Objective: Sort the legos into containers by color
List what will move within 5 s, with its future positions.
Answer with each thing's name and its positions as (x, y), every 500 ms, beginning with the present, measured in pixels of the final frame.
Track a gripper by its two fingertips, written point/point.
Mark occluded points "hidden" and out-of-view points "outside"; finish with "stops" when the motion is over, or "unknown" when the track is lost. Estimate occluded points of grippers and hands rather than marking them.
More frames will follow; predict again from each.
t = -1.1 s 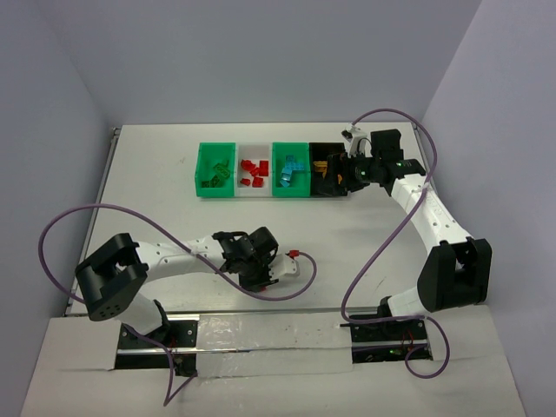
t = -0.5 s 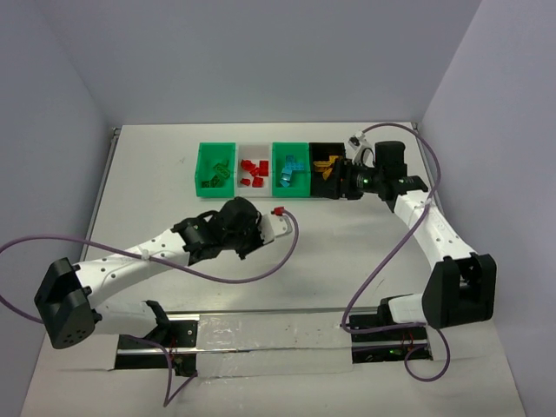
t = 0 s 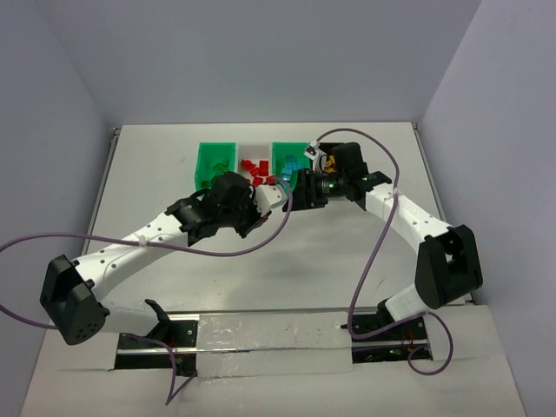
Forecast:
small red lego brick: (264, 220) (267, 219) (268, 219) hidden hidden hidden (288, 188) (279, 168) (260, 162) (250, 171) (248, 175)
robot's left gripper: (259, 219)/(261, 224) (261, 219)/(264, 223) (263, 219)/(266, 223) (264, 218)/(266, 223) (264, 219)/(266, 223) (246, 211)/(249, 215) (210, 164)/(214, 165) (199, 154)/(222, 161) (188, 132)/(214, 141) (181, 150)/(207, 152) (173, 151)/(200, 153)
robot's right gripper: (283, 209)/(292, 208) (272, 214)/(279, 212) (266, 216)/(272, 214) (265, 217)/(269, 216) (267, 217)/(269, 216) (281, 204)/(283, 204) (289, 186)/(291, 186) (285, 165)/(288, 164) (254, 159)/(257, 158) (243, 166)/(260, 159) (280, 148)/(305, 140)

